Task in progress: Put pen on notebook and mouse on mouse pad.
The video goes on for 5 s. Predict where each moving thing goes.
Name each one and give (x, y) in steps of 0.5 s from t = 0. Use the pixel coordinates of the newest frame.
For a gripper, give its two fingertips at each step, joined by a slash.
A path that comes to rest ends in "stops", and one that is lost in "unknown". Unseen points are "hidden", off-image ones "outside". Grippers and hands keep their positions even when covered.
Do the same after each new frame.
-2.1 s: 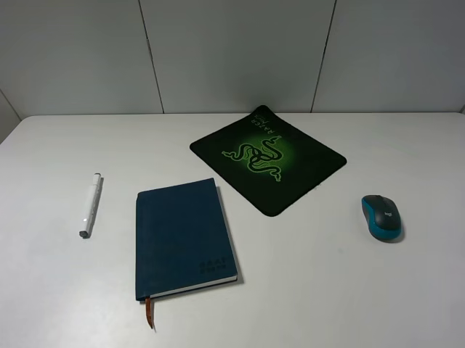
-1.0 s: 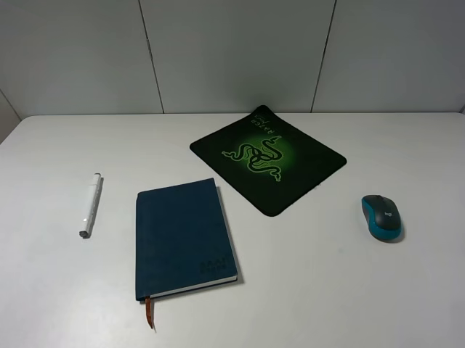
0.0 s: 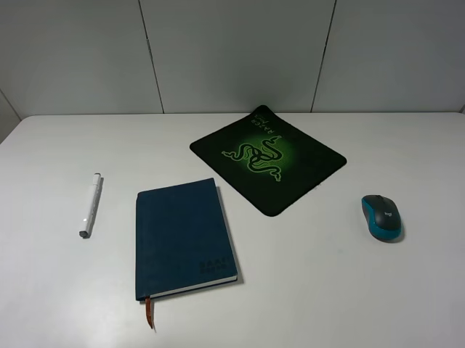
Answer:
white marker pen: (91, 205) (91, 205) (91, 205) (91, 205) (91, 205) (91, 205) (91, 205) (91, 206) (90, 206) (70, 189) (75, 185)
left gripper: outside outside (7, 181)/(76, 185) (27, 191)/(89, 196) (47, 206)/(104, 209) (61, 206)/(114, 207) (69, 206)/(115, 205) (78, 206)/(106, 206) (83, 206)/(95, 207) (64, 190)/(77, 191) (69, 186)/(84, 186)

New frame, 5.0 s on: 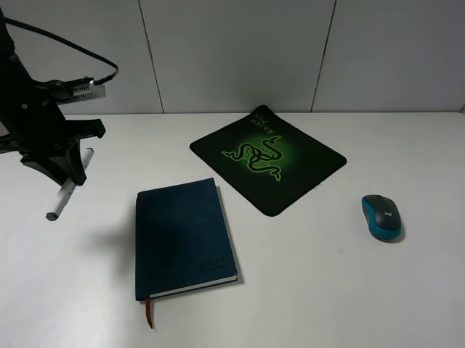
white marker pen: (70, 184) (121, 200) (155, 220) (168, 233) (176, 235) (182, 234) (188, 233) stops
left gripper: (65, 185)/(80, 185) (114, 200)/(130, 202) (149, 221)/(164, 224) (161, 235)/(175, 237) (163, 235)/(189, 237) (162, 233)/(203, 234) (161, 230)/(217, 231) (152, 212)/(215, 224) (83, 176)/(158, 197) (3, 150)/(90, 171) outside

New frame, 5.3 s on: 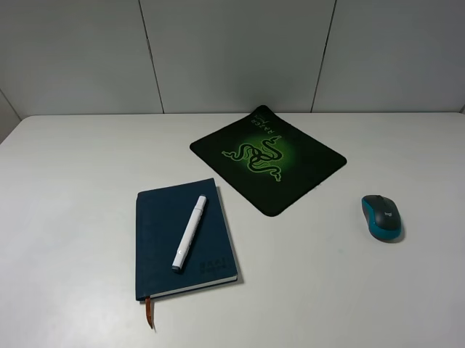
right gripper: outside outside outside outside outside outside outside outside outside (421, 161)/(464, 154) (378, 194)/(436, 189)

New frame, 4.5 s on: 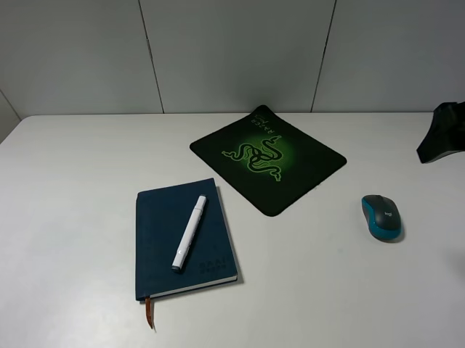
teal and grey mouse: (381, 217) (381, 217) (381, 217) (381, 217) (381, 217) (379, 216) (379, 211) (382, 198) (375, 158) (332, 122) (306, 112)
right gripper: (421, 161)/(464, 154) (377, 195)/(435, 189) (363, 211)/(416, 206) (356, 224)/(406, 218) (353, 228)/(400, 221) (361, 228)/(395, 221) (365, 222)/(394, 215) (365, 209)/(397, 203) (358, 171)/(392, 164) (317, 135)/(351, 126) (292, 124)/(323, 116)

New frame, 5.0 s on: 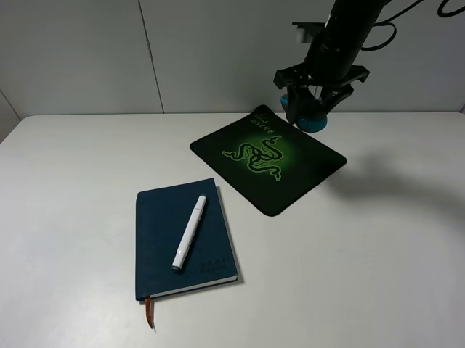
teal and grey mouse: (304, 112) (293, 132) (286, 147) (284, 152) stops
right gripper: (291, 123)/(320, 115) (281, 143)/(308, 135) (275, 157)/(300, 149) (274, 162)/(298, 155) (266, 166)/(305, 157) (270, 156)/(310, 146) (279, 111)/(326, 105) (299, 60)/(353, 56) (378, 80)/(447, 69) outside outside

